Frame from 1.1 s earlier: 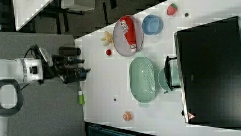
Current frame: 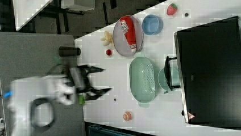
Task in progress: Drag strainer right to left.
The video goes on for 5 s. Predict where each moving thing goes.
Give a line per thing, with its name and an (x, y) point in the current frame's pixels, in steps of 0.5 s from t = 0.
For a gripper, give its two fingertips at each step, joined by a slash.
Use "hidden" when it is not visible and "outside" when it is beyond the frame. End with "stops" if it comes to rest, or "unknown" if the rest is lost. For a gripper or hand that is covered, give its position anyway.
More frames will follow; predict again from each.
green oval strainer: (142, 80) (142, 80) (141, 80) (139, 80) (135, 80) (126, 81) (118, 82) (111, 82) (105, 82) (102, 83) (99, 84)
black robot gripper: (105, 70)/(112, 88) (134, 79)/(137, 95) (141, 80)/(142, 95) (139, 78)/(140, 93) (134, 77)/(136, 91) (126, 77)/(128, 91) (118, 77)/(120, 90) (110, 77)/(112, 90) (103, 76)/(104, 88) (99, 79)/(100, 90) (97, 82)/(98, 94)

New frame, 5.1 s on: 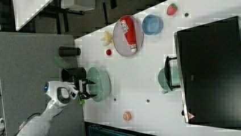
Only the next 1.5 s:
black robot gripper: (96, 83)/(97, 95) (94, 78)/(99, 93) (91, 72)/(102, 91) (90, 68)/(103, 91)

